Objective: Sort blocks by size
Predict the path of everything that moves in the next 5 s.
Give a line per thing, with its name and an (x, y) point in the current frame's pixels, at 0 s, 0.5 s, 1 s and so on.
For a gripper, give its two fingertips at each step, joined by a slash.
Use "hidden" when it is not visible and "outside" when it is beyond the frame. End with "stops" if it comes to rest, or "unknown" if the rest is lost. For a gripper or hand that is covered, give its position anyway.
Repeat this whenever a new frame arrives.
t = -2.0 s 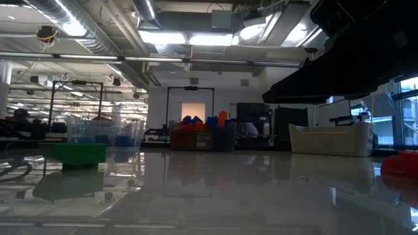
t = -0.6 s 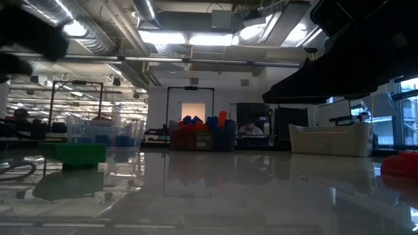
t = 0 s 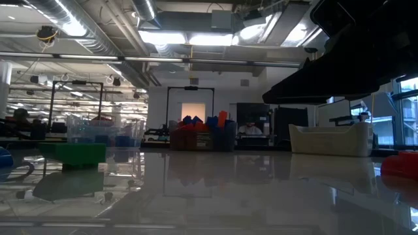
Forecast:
small red block: hidden hidden hidden hidden hidden (70, 62) (116, 47) (152, 50) (162, 73) (163, 95) (137, 111)
robot's left gripper: outside outside outside outside outside (38, 124)/(17, 121) (138, 44)/(137, 35) (168, 56)/(172, 54) (174, 77)/(178, 76) (164, 100)/(169, 100) (134, 111)/(141, 112)

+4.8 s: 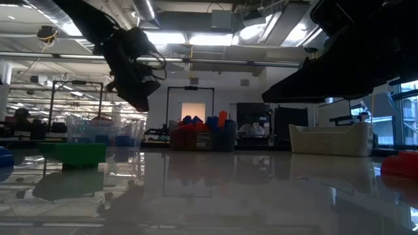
small red block: (140, 108) (133, 116) (131, 141) stops
robot's left gripper: (142, 108)/(147, 109) (131, 113)/(140, 114) (134, 99)/(146, 99) (153, 74)/(161, 68) (126, 74)/(128, 59) (66, 95)/(53, 79) outside outside outside outside (80, 92)/(78, 88)

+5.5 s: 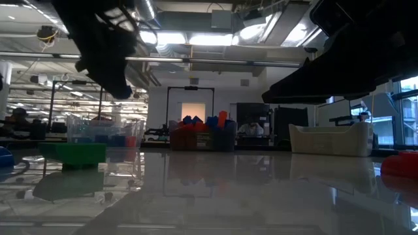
small blue block: (123, 92) (118, 101) (113, 110) (114, 126) (116, 140) stops
robot's left gripper: (121, 96)/(127, 97) (115, 102)/(122, 104) (111, 101)/(119, 104) (115, 102)/(126, 105) (132, 100)/(139, 99) (66, 104)/(70, 98) outside outside outside outside outside

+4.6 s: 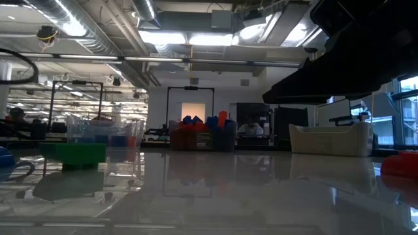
small red block: hidden hidden hidden (104, 109) (104, 126) (103, 139) stops
robot's left gripper: outside (8, 91)/(11, 91) (100, 90)/(103, 92) (104, 107)/(108, 109) (102, 113)/(107, 115) (107, 107)/(116, 111) (144, 80)/(150, 78) (148, 63)/(145, 52) (150, 91)/(144, 80) (150, 97)/(144, 87) (150, 98)/(144, 89)
robot's right gripper: (271, 94)/(263, 101) (270, 94)/(262, 100) (271, 94)/(262, 101) (271, 94)/(262, 101) (271, 94)/(262, 101) (271, 94)/(262, 101) (270, 96)/(262, 101) (266, 61)/(260, 72) (378, 51)/(357, 69) outside/(413, 121) outside/(403, 140)

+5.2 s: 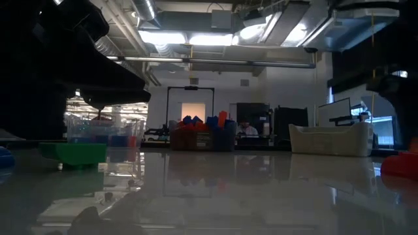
small red block: (415, 148) (415, 151) (375, 119) (304, 91) (230, 81) (168, 77) (132, 81) (121, 95) (120, 133) (119, 135) (117, 140)
robot's left gripper: (150, 99)/(144, 89) (150, 98)/(144, 89) (150, 98)/(144, 89) (133, 75)/(125, 62) (134, 29)/(135, 18) (129, 8)/outside (127, 3)/outside (128, 4)/outside (128, 4)/outside (128, 5)/outside outside
robot's right gripper: outside/(408, 150) outside/(417, 168) outside/(408, 145) (274, 85)/(271, 83) (202, 66)/(205, 66) (166, 79)/(169, 80) (130, 77)/(135, 78) (121, 93)/(126, 94) (128, 95)/(135, 96) (124, 87)/(135, 88) (173, 54)/(178, 53)

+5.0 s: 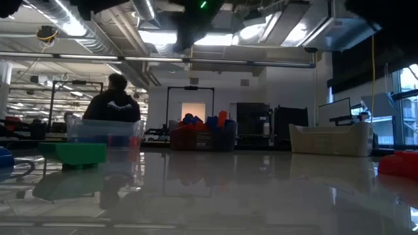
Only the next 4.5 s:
robot's left gripper: outside outside outside stops
robot's right gripper: (173, 54)/(178, 53) (242, 14)/(244, 18) outside/(307, 2) (412, 44)/(400, 46) outside outside outside outside outside (413, 119)/(397, 119)

